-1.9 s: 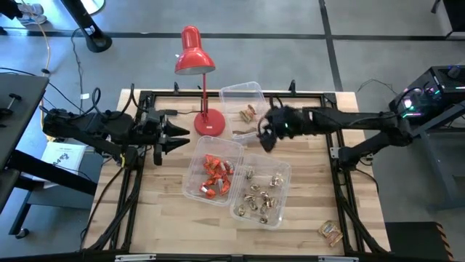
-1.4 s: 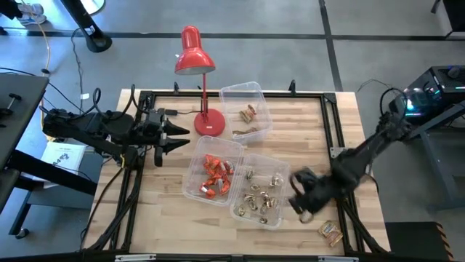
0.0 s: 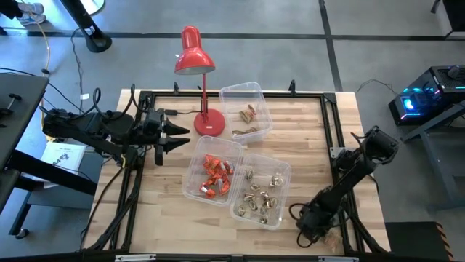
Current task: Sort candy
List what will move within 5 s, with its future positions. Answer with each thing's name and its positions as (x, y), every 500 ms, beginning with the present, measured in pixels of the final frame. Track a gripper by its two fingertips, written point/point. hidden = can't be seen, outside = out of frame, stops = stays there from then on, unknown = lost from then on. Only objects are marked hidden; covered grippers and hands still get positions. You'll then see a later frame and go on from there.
gold-wrapped candy: (331, 237) (309, 215) (287, 189) (265, 157) (242, 125) (233, 112) stops
clear container with small foil candies: (261, 191) (260, 191) (259, 191) (259, 191) (259, 191) (259, 191) (259, 191) (259, 189) (259, 183) (258, 178) (258, 178)
robot's left gripper: (190, 132)/(190, 139) (187, 125)/(187, 134) (181, 122)/(181, 130) (185, 133)/(186, 140) (186, 136)/(186, 143) (194, 168)/(194, 174) (182, 152)/(184, 158) (179, 167)/(180, 170) (186, 180)/(186, 180) (178, 168)/(178, 168) (178, 164)/(178, 164)
robot's right gripper: (322, 234)/(326, 229) (312, 203)/(312, 203) (276, 140)/(276, 140) (249, 103)/(249, 103) (249, 108)/(256, 103) (258, 164)/(260, 160) (294, 188)/(294, 188) (292, 188)/(292, 188) (283, 161)/(283, 161) (278, 135)/(278, 135) (262, 122)/(262, 122)

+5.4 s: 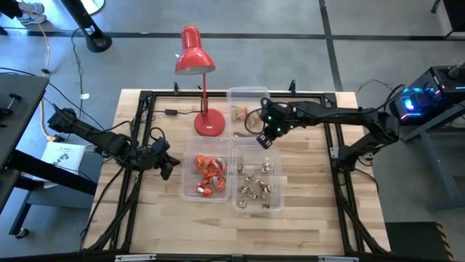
gold-wrapped candy: (239, 113) (243, 114) stops
clear container with gold candies: (249, 115) (253, 117) stops
robot's left gripper: (180, 162)/(180, 162) (180, 164)/(180, 164) (180, 163)/(180, 163) (181, 161)/(181, 161) (180, 161)/(180, 161) (178, 138)/(178, 138) (186, 142)/(186, 142) stops
robot's right gripper: (264, 135)/(264, 135) (268, 145)/(268, 145) (282, 135)/(282, 135) (283, 117)/(283, 117) (278, 109)/(278, 109) (277, 106)/(277, 106) (273, 115)/(273, 115) (276, 133)/(276, 133) (269, 137)/(269, 137) (284, 138)/(284, 138) (286, 149)/(286, 149)

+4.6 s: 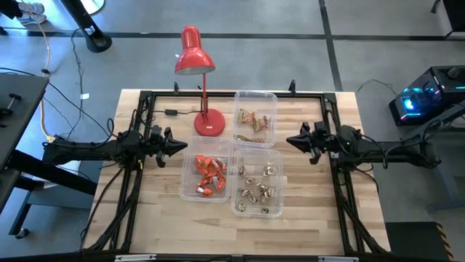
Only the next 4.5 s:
robot's right gripper: (286, 139)/(286, 139) (286, 150)/(286, 150) (285, 146)/(285, 146) (291, 142)/(291, 142) (296, 134)/(296, 134) stops

